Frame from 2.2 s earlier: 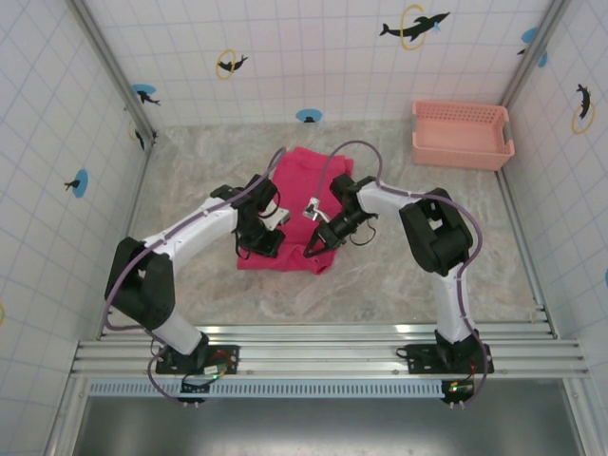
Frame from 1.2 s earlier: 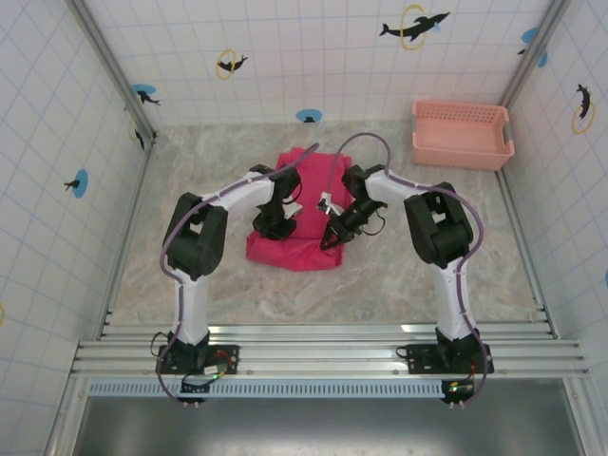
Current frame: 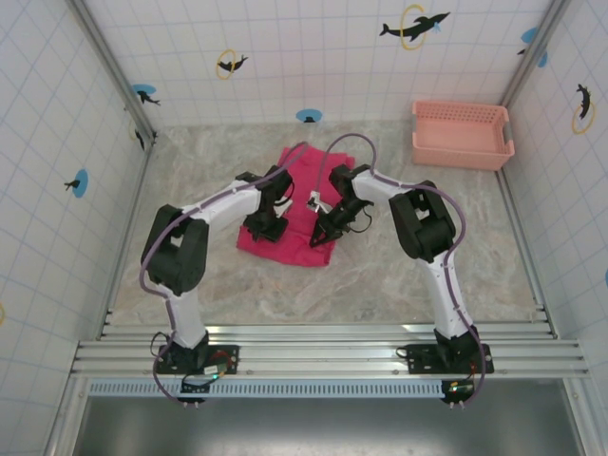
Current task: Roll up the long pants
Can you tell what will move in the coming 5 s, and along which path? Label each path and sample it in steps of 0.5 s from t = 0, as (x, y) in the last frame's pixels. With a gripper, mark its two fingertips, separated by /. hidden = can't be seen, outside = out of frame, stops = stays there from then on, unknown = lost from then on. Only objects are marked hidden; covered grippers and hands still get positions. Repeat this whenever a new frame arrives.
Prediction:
magenta long pants: (301, 206) (301, 206) (301, 206) (301, 206) (301, 204) (304, 232) (308, 238) (310, 235) (313, 235) (318, 233) (328, 225)
robot's left gripper: (264, 236)/(274, 241) (266, 235)/(277, 240) (267, 235)/(277, 240) (267, 235)/(277, 240) (268, 235)/(278, 241) (245, 214)/(263, 222) (240, 218)/(258, 227) (242, 220)/(259, 229) (265, 240)/(276, 247) (279, 257)/(291, 265) (280, 247)/(292, 255)
robot's right gripper: (311, 245)/(313, 245) (320, 232)/(333, 223) (317, 285)/(318, 253) (302, 265)/(300, 239) (297, 254)/(296, 250) (298, 281)/(298, 278) (298, 261)/(298, 260) (307, 264)/(307, 264) (318, 259)/(319, 259) (318, 251)/(318, 252) (328, 246)/(326, 247)

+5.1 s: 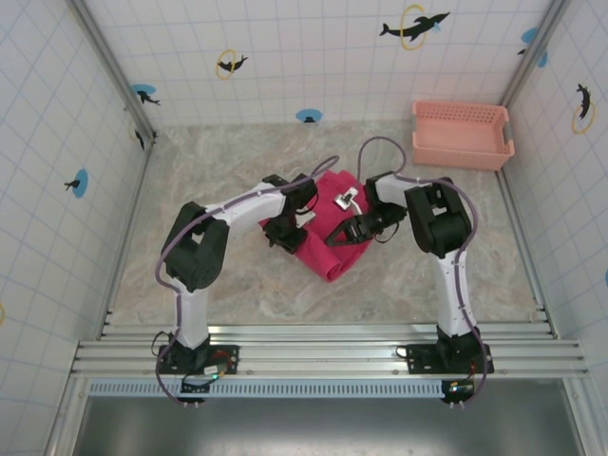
magenta long pants: (331, 223) (331, 223) (331, 223) (331, 223) (331, 223) (332, 219) (333, 218) (333, 218) (335, 214) (341, 208) (335, 213)
robot's left gripper: (281, 245)/(292, 253) (284, 237)/(295, 245) (283, 236)/(295, 244) (281, 235)/(293, 243) (279, 232)/(290, 240) (280, 226)/(291, 234) (280, 223)/(291, 231) (281, 224)/(291, 232) (280, 226)/(290, 235) (278, 225)/(288, 234) (250, 203)/(264, 212)
robot's right gripper: (328, 243)/(325, 243) (360, 204)/(357, 201) (403, 185)/(402, 162) (354, 198)/(345, 176) (345, 225)/(364, 192) (315, 284)/(328, 248) (291, 292)/(297, 263) (299, 270)/(306, 248) (312, 254)/(320, 234) (317, 247)/(320, 238) (313, 240)/(318, 232)

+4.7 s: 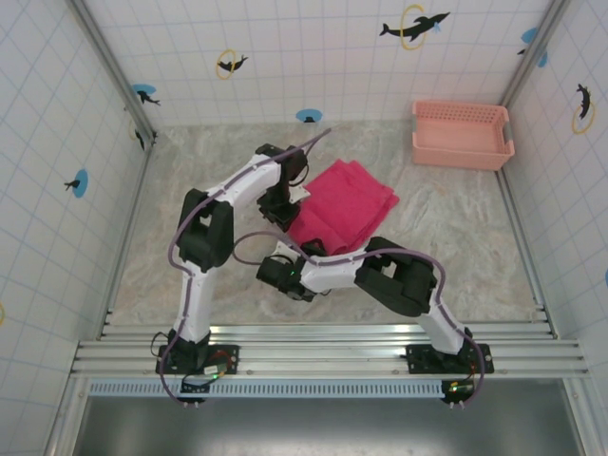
magenta long pants: (342, 208) (331, 216) (331, 216) (333, 214) (332, 213) (332, 213) (331, 213) (329, 213) (328, 213) (328, 220) (329, 232)
robot's left gripper: (274, 223)/(285, 231) (246, 201)/(261, 211) (253, 209)/(268, 219) (279, 194)/(294, 205) (289, 204)/(304, 215) (288, 204)/(303, 215) (288, 204)/(303, 215) (288, 205)/(303, 216) (286, 204)/(302, 216) (260, 189)/(280, 204) (255, 204)/(275, 218)
robot's right gripper: (317, 247)/(319, 240) (318, 238)/(325, 231) (318, 247)/(325, 244) (316, 236)/(321, 236) (315, 234)/(320, 235) (324, 240)/(347, 223) (305, 272)/(319, 243) (309, 253)/(321, 227) (318, 241)/(323, 232) (310, 256)/(316, 249) (316, 251)/(323, 252)

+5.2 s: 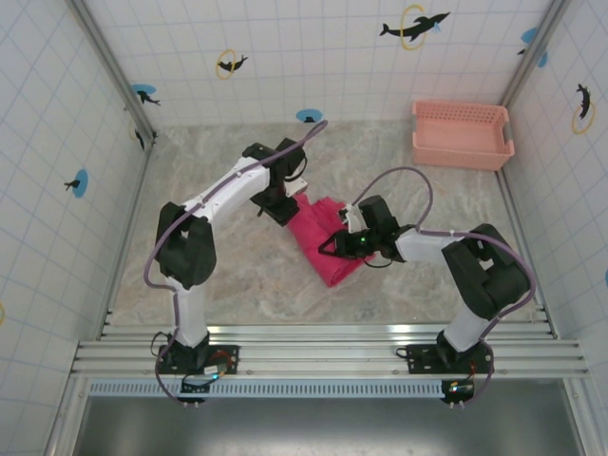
magenta long pants: (330, 237) (336, 233) (336, 232) (337, 232) (337, 231) (338, 230) (340, 226) (332, 225) (317, 229) (311, 229) (307, 225)
robot's left gripper: (266, 208)/(284, 223) (291, 204)/(309, 218) (307, 204)/(324, 220) (309, 204)/(325, 221) (309, 204)/(325, 221) (309, 204)/(325, 221) (310, 203)/(327, 221) (292, 198)/(313, 214) (260, 190)/(284, 208) (272, 203)/(299, 219) (281, 215)/(308, 217)
robot's right gripper: (320, 250)/(326, 251) (326, 243)/(332, 245) (324, 240)/(329, 243) (326, 244)/(353, 234) (300, 275)/(324, 252) (320, 266)/(339, 246) (336, 254)/(349, 240) (337, 252)/(348, 242) (320, 255)/(331, 253) (308, 252)/(315, 255) (305, 249)/(309, 253)

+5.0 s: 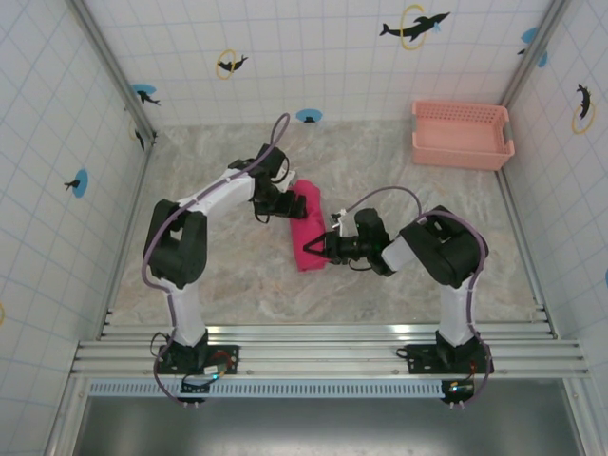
magenta long pants: (307, 225) (315, 220) (326, 221) (337, 221) (345, 205) (345, 189) (340, 182) (337, 175) (344, 163) (380, 149) (438, 127)
robot's left gripper: (278, 214)/(306, 218) (313, 220)/(331, 212) (327, 216)/(331, 211) (341, 225)/(345, 219) (352, 197)/(354, 190) (353, 189)/(354, 180) (346, 181)/(346, 172) (345, 175)/(345, 166) (340, 163)/(339, 154) (337, 163)/(336, 144) (289, 176)/(307, 166)
robot's right gripper: (305, 249)/(309, 253) (305, 246)/(308, 250) (306, 238)/(313, 245) (349, 233)/(367, 240) (357, 240)/(370, 250) (353, 204)/(359, 215) (341, 186)/(344, 198) (337, 174)/(338, 188) (334, 171)/(334, 175) (365, 169)/(369, 172) (431, 134)/(437, 139)

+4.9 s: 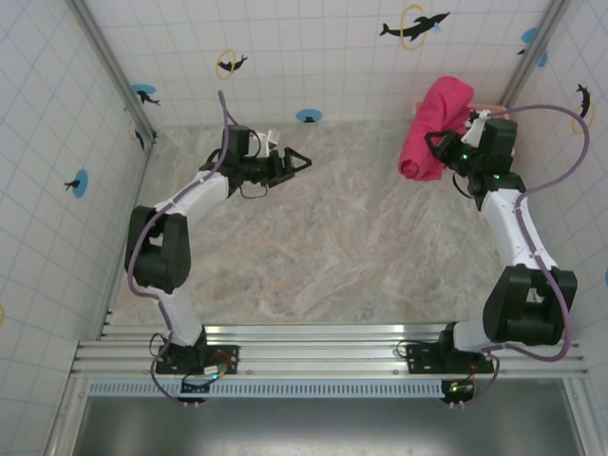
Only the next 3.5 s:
magenta long pants: (435, 128) (455, 119) (465, 115) (465, 137) (464, 158) stops
pink plastic basket: (462, 135) (462, 135) (463, 136) (464, 150) (464, 164) stops
robot's left gripper: (294, 174)/(310, 163) (269, 202)/(291, 195) (268, 206)/(290, 200) (270, 207)/(292, 199) (265, 206)/(287, 199) (247, 205)/(269, 200) (208, 206)/(238, 213) (216, 206)/(246, 218)
robot's right gripper: (426, 136)/(432, 140) (445, 123)/(451, 129) (459, 115)/(461, 121) (465, 104)/(469, 124) (477, 80)/(488, 108) (457, 112)/(481, 134) (413, 211)/(447, 211) (409, 213)/(442, 210)

